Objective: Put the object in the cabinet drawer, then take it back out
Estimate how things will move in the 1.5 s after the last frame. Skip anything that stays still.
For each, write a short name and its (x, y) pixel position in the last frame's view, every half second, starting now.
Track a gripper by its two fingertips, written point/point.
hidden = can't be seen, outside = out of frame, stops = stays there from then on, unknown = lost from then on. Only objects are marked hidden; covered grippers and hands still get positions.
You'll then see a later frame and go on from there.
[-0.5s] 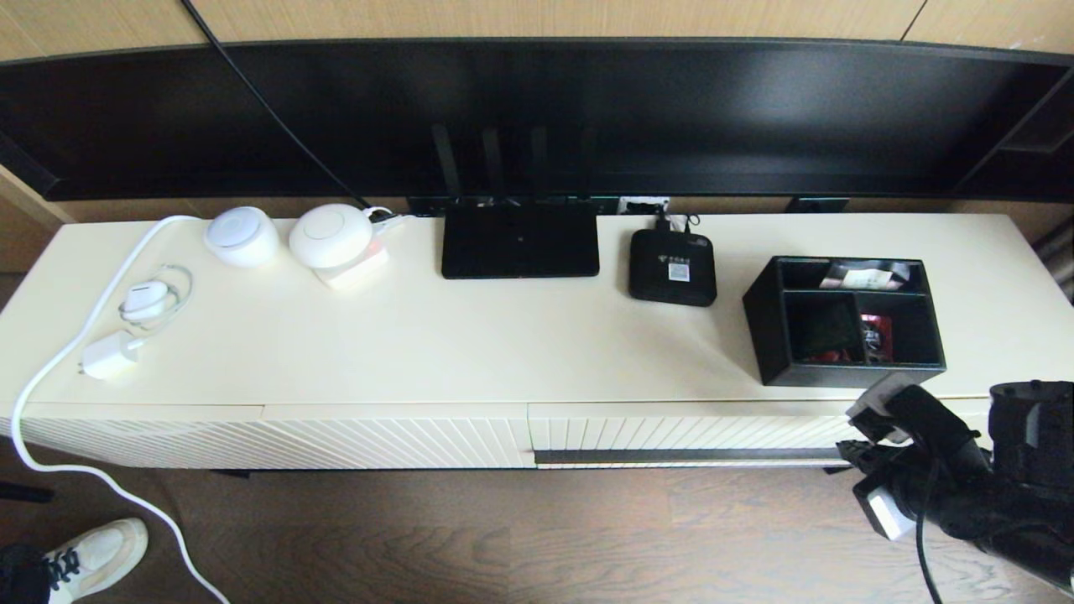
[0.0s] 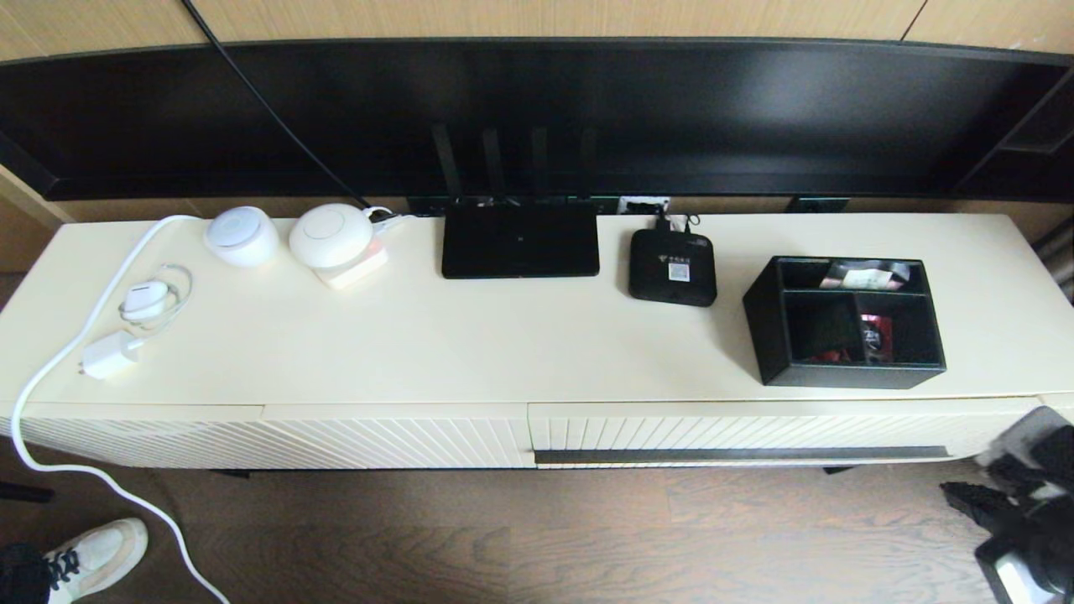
robot's right gripper: (941, 488)/(943, 487) outside outside outside

